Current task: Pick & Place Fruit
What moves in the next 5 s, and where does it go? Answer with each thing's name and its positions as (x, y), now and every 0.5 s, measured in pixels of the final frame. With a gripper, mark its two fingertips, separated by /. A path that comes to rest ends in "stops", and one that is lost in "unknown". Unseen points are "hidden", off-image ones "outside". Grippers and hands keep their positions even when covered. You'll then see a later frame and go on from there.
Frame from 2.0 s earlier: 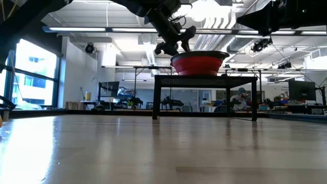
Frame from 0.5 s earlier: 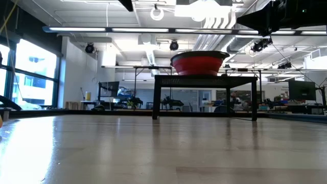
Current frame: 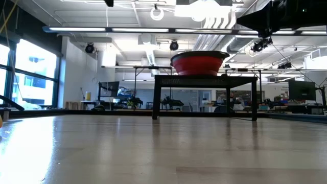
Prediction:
small orange fruit: (0, 122) (0, 122) (0, 122) (0, 122) (0, 122) (0, 122) (0, 122) hidden hidden (132, 84) (177, 42)
robot's left gripper: (111, 6)/outside (87, 23)/(86, 7) (22, 62)/(3, 59) outside outside outside outside outside outside (108, 97)/(109, 94) (175, 49)/(178, 43)
robot's right gripper: (237, 21)/(237, 21) (235, 25)/(235, 25) (231, 33)/(231, 34) (228, 35)/(228, 35) (228, 35)/(228, 35) (228, 35)/(228, 35) (228, 35)/(228, 35) (228, 35)/(228, 35) (228, 35)/(228, 35) (230, 34)/(230, 34) (234, 49)/(234, 49)

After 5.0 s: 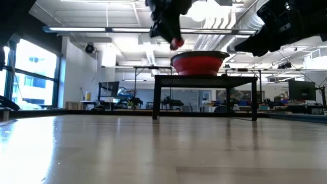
small orange fruit: (177, 42) (182, 27) hidden hidden hidden hidden hidden hidden hidden hidden hidden
robot's left gripper: (175, 49)/(178, 43) (181, 30)/(186, 27) (179, 56)/(184, 55) (179, 60)/(184, 60) (178, 58)/(187, 56) (182, 53)/(191, 50) (187, 50)/(194, 47) (190, 48)/(190, 48) (190, 48)/(191, 48) (209, 33)/(209, 33) (225, 10)/(226, 9)
robot's right gripper: (234, 49)/(234, 49) (234, 49)/(234, 49) (234, 49)/(234, 49) (234, 49)/(234, 49) (234, 49)/(234, 49) (232, 43)/(232, 43) (232, 41)/(232, 41) (231, 39)/(231, 39) (231, 39)/(231, 39) (231, 39)/(231, 39) (232, 42)/(232, 42)

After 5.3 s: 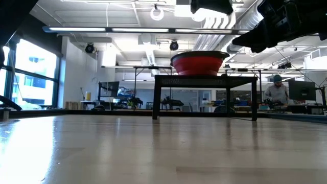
robot's left gripper: (230, 13)/(231, 12) (230, 37)/(231, 37) (186, 31)/(186, 30) (130, 10)/(129, 9) (95, 3)/(93, 2) (67, 5)/(65, 3) (57, 6)/(55, 4) (72, 34)/(70, 33) (69, 41)/(67, 40) (69, 43)/(67, 43) (69, 44)/(67, 43)
robot's right gripper: (232, 42)/(232, 42) (233, 47)/(233, 47) (233, 47)/(233, 47) (234, 47)/(233, 47) (234, 49)/(234, 49) (235, 43)/(235, 43) (241, 25)/(241, 26) (251, 9)/(250, 10) (258, 14)/(258, 14) (265, 21)/(265, 21) (256, 44)/(256, 44)

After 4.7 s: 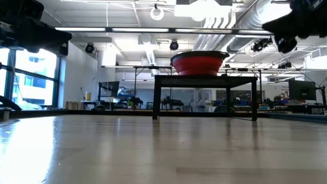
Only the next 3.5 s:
robot's right gripper: (264, 26)/(264, 26) (255, 48)/(255, 49) (254, 53)/(254, 53) stops

